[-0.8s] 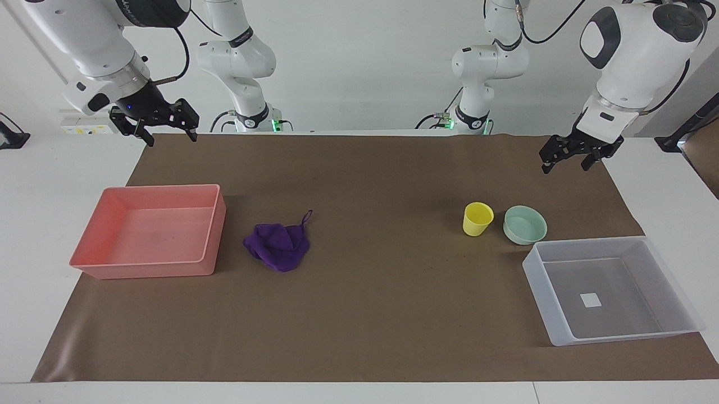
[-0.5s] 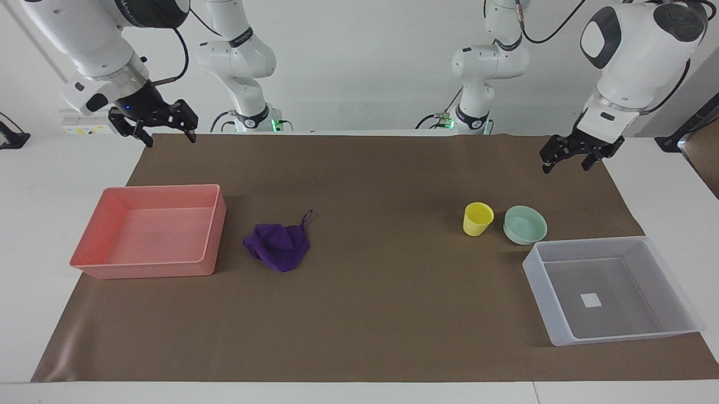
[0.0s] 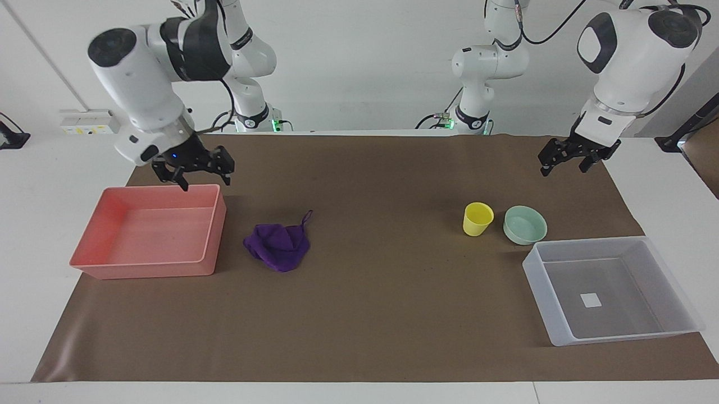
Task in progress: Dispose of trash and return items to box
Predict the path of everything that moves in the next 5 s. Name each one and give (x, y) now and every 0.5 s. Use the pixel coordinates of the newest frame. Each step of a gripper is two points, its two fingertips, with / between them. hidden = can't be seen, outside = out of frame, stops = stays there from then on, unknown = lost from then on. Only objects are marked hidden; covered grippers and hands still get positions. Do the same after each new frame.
purple cloth: (277, 246) (277, 246) (277, 246) (277, 248) (251, 232) (194, 222) (170, 227) (181, 237) stops
pale green bowl: (525, 224) (525, 224) (525, 224) (523, 219) (548, 211) (572, 248) (576, 290) stops
robot's left gripper: (547, 174)/(582, 170) (524, 201)/(552, 195) (524, 220)/(547, 215) (533, 220)/(535, 219) (563, 192)/(564, 191) (602, 249)/(603, 249) (591, 284)/(593, 283) (591, 254)/(614, 246) (484, 209)/(513, 202) (482, 210)/(504, 204) (494, 211)/(495, 211)
robot's right gripper: (189, 189)/(228, 184) (246, 239)/(279, 233) (257, 245)/(283, 240) (268, 243)/(272, 243) (247, 225)/(252, 224) (162, 200)/(167, 200) (160, 215)/(164, 214) (159, 221)/(178, 219) (165, 214)/(201, 212) (167, 187)/(206, 185) (157, 137)/(198, 135)

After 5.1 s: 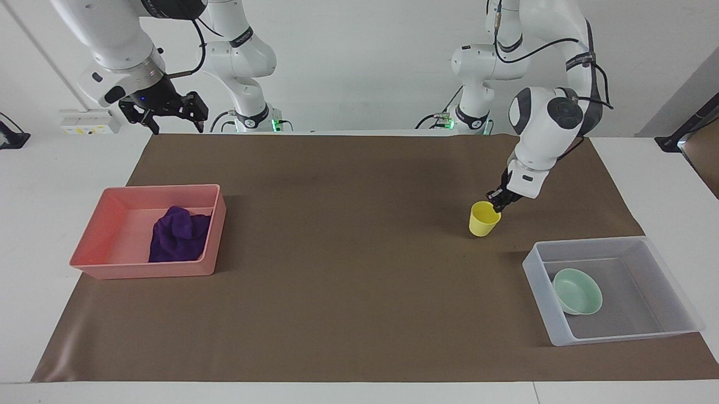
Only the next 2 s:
yellow cup: (484, 219) (568, 241) (576, 271) (584, 282) (585, 283)
robot's left gripper: (498, 211)/(498, 211) (583, 223)/(583, 222) (587, 260)/(588, 259) (579, 266)/(589, 255) (577, 202)/(602, 190)
robot's right gripper: (159, 131)/(200, 129) (161, 131)/(202, 129) (166, 136)/(205, 133) (167, 144)/(206, 141) (168, 145)/(207, 141)

